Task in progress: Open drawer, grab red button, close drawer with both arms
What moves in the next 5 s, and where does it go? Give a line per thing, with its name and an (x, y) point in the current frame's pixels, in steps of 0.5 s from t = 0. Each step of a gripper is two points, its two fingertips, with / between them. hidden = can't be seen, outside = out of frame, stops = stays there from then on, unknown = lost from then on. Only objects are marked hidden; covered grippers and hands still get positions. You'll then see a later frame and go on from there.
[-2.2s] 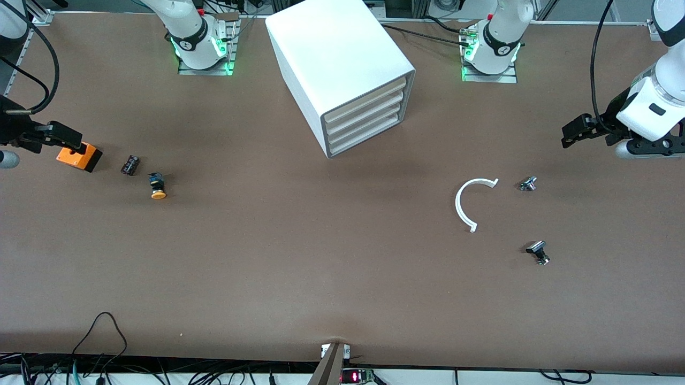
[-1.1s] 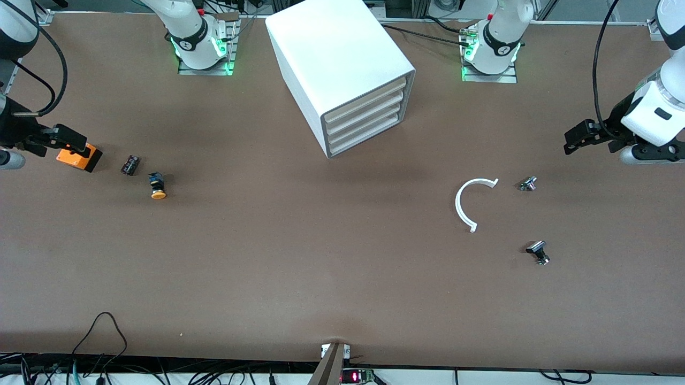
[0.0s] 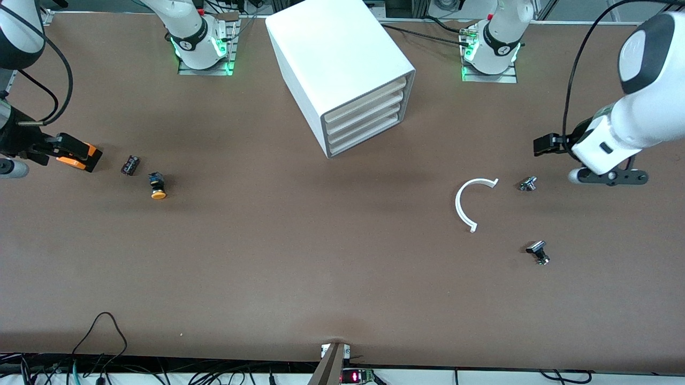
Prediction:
white drawer: (349, 86) (349, 86) (349, 86) (349, 86) (349, 86) (351, 88) (370, 117) (378, 130) (385, 141) stops
red push button: hidden hidden hidden hidden hidden hidden (377, 133) (383, 144) (390, 156) stops
robot's left gripper: (536, 152)/(574, 153) (473, 141)/(500, 143) (424, 134)/(439, 138) (392, 115)/(405, 121) (378, 103)/(388, 108) (379, 104)/(383, 107) (403, 136)/(405, 138) (418, 161)/(420, 162) (423, 170)/(432, 174) (498, 189)/(521, 203) (558, 158)/(597, 173)
robot's right gripper: (49, 162)/(89, 163) (64, 168)/(104, 168) (118, 172)/(157, 165) (146, 180)/(182, 164) (169, 184)/(200, 159) (200, 199)/(222, 168) (241, 197)/(258, 165) (311, 182)/(318, 149) (351, 165)/(353, 133) (367, 163)/(367, 133) (376, 162)/(375, 133)

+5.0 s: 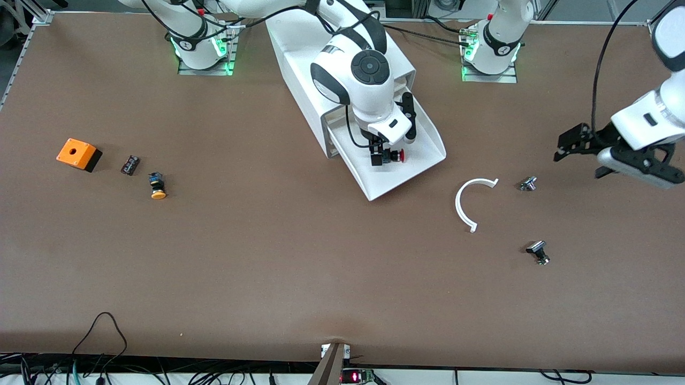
red push button: (390, 156) (390, 156) (390, 155) (388, 155) (369, 166) (318, 195) (266, 203) (214, 211) (205, 205) (194, 199) (193, 198)
robot's left gripper: (555, 160)/(593, 175) (578, 147)/(621, 152) (577, 149)/(620, 152) (577, 148)/(620, 152) (577, 147)/(620, 151) (578, 148)/(621, 152) (571, 153)/(613, 157) (559, 153)/(599, 155) (511, 172)/(545, 165) (468, 188)/(495, 176) (428, 189)/(451, 176)
robot's right gripper: (376, 162)/(374, 133) (382, 165)/(380, 138) (384, 163)/(383, 148) (382, 165)/(381, 153) (363, 170)/(365, 157) (289, 211)/(295, 199) (257, 207)/(266, 198) (204, 206)/(216, 200) (190, 198)/(202, 195) (184, 195)/(198, 192) (169, 193)/(198, 187)

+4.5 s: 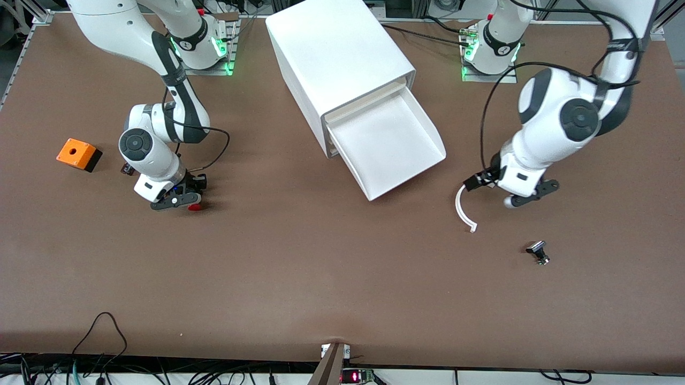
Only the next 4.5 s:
white drawer: (385, 141) (384, 140) (383, 139) (372, 121) (360, 103) (349, 86) stops
robot's left gripper: (468, 188)/(495, 176) (428, 189)/(451, 176) (413, 180)/(437, 168) (381, 142)/(406, 132) (372, 116)/(398, 107) (384, 144)/(409, 133) (455, 181)/(482, 177) (543, 151)/(583, 150) (558, 135)/(601, 132) (557, 132)/(600, 127)
robot's right gripper: (184, 195)/(198, 192) (169, 193)/(198, 187) (142, 195)/(175, 191) (109, 182)/(146, 180) (67, 175)/(108, 175) (64, 166)/(103, 166) (64, 161)/(103, 161) (63, 161)/(103, 161) (61, 162)/(100, 163) (50, 159)/(90, 161)

